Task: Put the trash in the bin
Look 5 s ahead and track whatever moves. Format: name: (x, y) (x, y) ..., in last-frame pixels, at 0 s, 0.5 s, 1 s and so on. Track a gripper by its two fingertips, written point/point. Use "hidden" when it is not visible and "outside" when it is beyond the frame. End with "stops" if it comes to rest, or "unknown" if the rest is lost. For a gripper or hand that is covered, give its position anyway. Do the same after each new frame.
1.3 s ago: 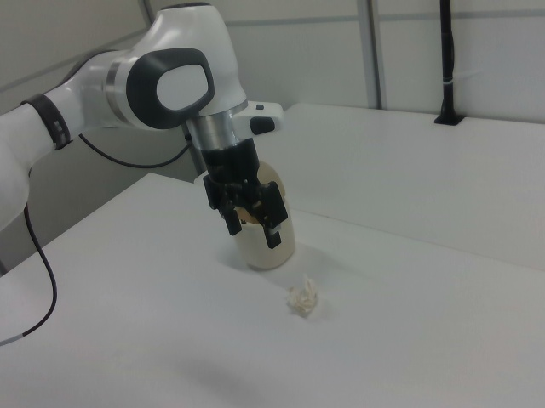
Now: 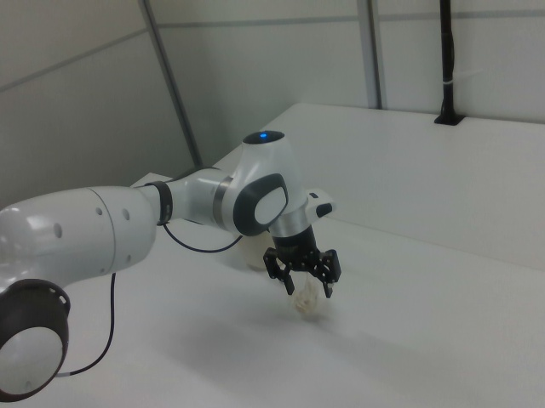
crumpled white paper: (303, 298) (303, 298) (288, 262) (272, 227) (260, 199) hidden hidden hidden hidden hidden hidden
gripper: (328, 294)/(293, 292) (315, 292)/(298, 288) (310, 287)/(309, 287) (299, 238)/(298, 237) (257, 185)/(256, 184) (255, 193)/(248, 192) (278, 204)/(252, 199) (260, 201)/(219, 190) (250, 220)/(210, 207) (260, 229)/(221, 218) (269, 234)/(229, 222)

